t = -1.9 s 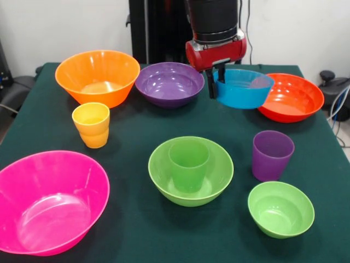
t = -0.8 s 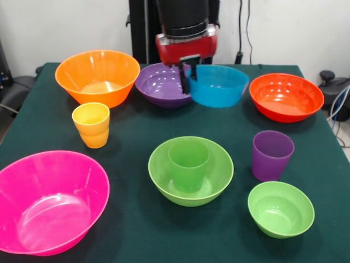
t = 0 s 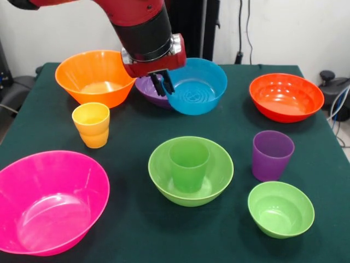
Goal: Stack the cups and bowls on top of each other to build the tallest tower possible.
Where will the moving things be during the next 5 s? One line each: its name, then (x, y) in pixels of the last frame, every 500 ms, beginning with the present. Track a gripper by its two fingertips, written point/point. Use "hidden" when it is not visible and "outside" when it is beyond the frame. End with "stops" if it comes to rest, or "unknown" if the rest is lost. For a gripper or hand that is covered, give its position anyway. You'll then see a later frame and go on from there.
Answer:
blue bowl: (194, 86) (198, 81) (202, 85) (196, 124) (187, 159) (179, 139) (170, 113) (166, 114) (186, 115) (196, 114) (204, 122)
gripper: (170, 94)/(170, 94) (169, 89)/(169, 89) (165, 89)/(165, 89) (160, 134)/(160, 134) (150, 170)/(150, 170) (146, 150)/(146, 150) (138, 126)/(138, 126) (136, 125)/(136, 125) (159, 126)/(159, 126) (170, 125)/(170, 125) (179, 136)/(179, 136)

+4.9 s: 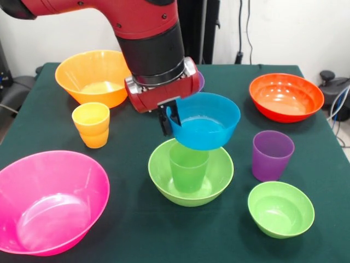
blue bowl: (203, 121) (205, 125) (195, 131) (192, 137) (190, 143) (186, 145) (183, 146) (183, 146) (185, 144) (188, 141) (190, 138)
gripper: (177, 134)/(177, 134) (177, 137)/(177, 137) (167, 142)/(167, 142) (164, 149)/(164, 149) (164, 154)/(164, 154) (159, 156)/(159, 156) (157, 156)/(157, 156) (157, 156)/(157, 156) (159, 155)/(159, 155) (164, 151)/(164, 151) (166, 148)/(166, 148)

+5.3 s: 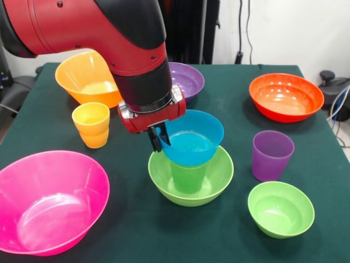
blue bowl: (190, 138) (192, 138) (193, 138) (198, 141) (198, 143) (196, 144) (194, 145) (191, 145) (187, 145) (183, 146) (185, 144)
gripper: (166, 148)/(166, 148) (168, 148)/(168, 148) (168, 149)/(168, 149) (172, 151)/(172, 151) (173, 154)/(173, 154) (170, 156)/(170, 156) (169, 156)/(169, 156) (166, 156)/(166, 156) (162, 156)/(162, 156) (157, 156)/(157, 156) (159, 154)/(159, 154)

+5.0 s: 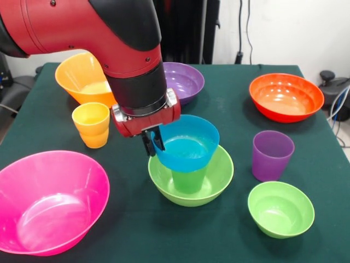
blue bowl: (185, 144) (183, 137) (182, 134) (185, 134) (190, 134) (199, 134) (205, 134) (205, 135) (204, 137) (202, 139) (200, 139)
gripper: (159, 153)/(159, 153) (159, 146)/(159, 146) (158, 146)/(158, 146) (161, 145)/(161, 145) (163, 144)/(163, 144) (178, 145)/(178, 145) (181, 145)/(181, 145) (181, 146)/(181, 146) (179, 148)/(179, 148) (176, 151)/(176, 151) (175, 151)/(175, 151)

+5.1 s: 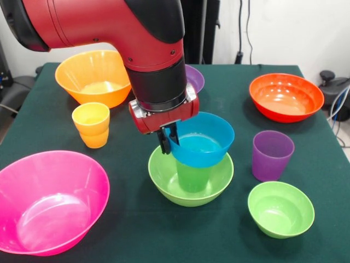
blue bowl: (200, 139) (198, 140) (195, 142) (192, 144) stops
gripper: (175, 151)/(175, 151) (173, 151)/(173, 151) (175, 150)/(169, 152) (181, 147)/(160, 155) (180, 144)/(158, 152) (172, 128)/(147, 135) (168, 117)/(142, 123) (205, 103)/(181, 110) (259, 98)/(237, 104) (280, 102)/(259, 106) (274, 123)/(254, 125)

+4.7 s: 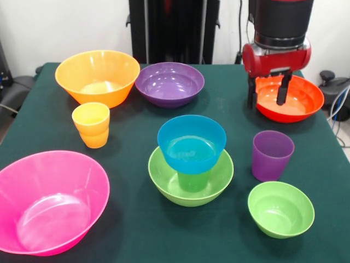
gripper: (281, 105)/(260, 108) (273, 127)/(253, 129) (270, 136)/(252, 138) (258, 139)/(240, 141) (254, 138)/(236, 138) (260, 112)/(239, 112) (287, 94)/(265, 94) (344, 93)/(322, 94) (343, 125)/(322, 124) (309, 141)/(287, 140) (294, 155)/(272, 152)

